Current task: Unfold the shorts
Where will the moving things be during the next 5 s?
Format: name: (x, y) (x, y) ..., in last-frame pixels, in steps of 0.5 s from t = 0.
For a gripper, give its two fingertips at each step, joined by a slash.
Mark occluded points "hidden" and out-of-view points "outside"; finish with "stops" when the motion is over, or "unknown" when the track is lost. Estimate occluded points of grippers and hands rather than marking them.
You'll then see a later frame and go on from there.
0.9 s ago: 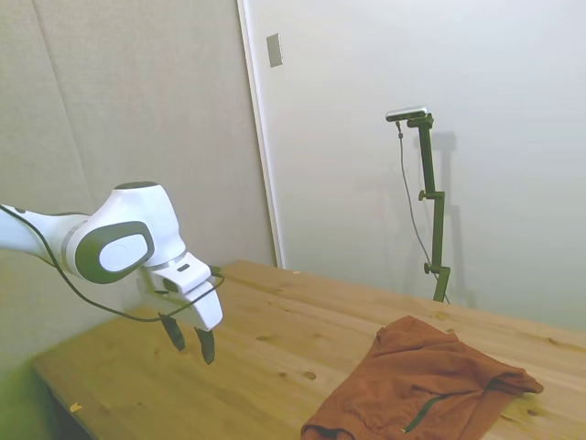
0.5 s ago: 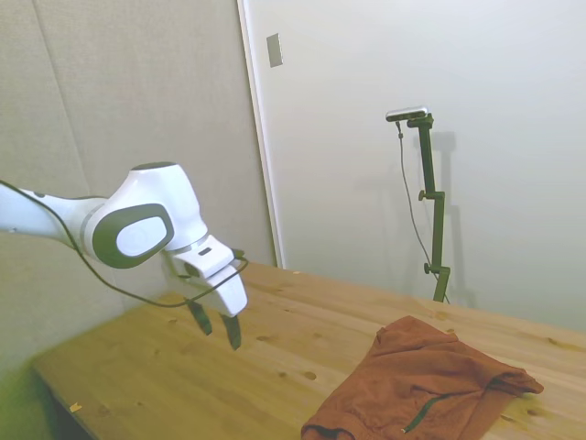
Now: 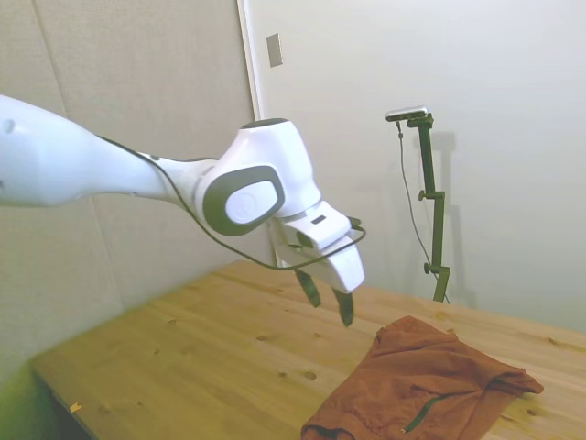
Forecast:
rust-brown shorts: (415, 389) (415, 389) (415, 389) (415, 389) (415, 389) (415, 387) (408, 379) (390, 370) (383, 372) stops
robot gripper: (317, 307)/(347, 326) (424, 318)/(462, 347) (446, 334)/(480, 363) (468, 349)/(498, 378) (480, 361)/(500, 383) (469, 344)/(479, 356) (402, 297)/(409, 302) (300, 274)/(307, 276) (275, 293)/(283, 294) (278, 295)/(294, 297) (333, 321)/(367, 325)

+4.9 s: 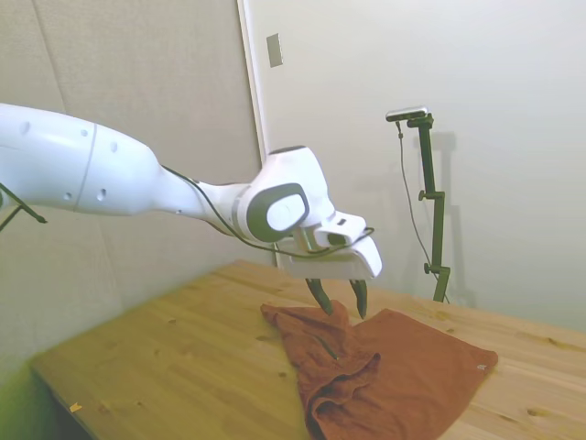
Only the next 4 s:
rust-brown shorts: (382, 373) (382, 373) (382, 373) (382, 373) (381, 372) (377, 371) (352, 376) (332, 383) (329, 385)
robot gripper: (330, 314)/(363, 319) (344, 345)/(384, 351) (353, 360)/(388, 366) (359, 362)/(380, 364) (334, 344)/(348, 345) (285, 325)/(296, 324) (223, 352)/(231, 348) (189, 377)/(201, 372) (182, 376)/(200, 371)

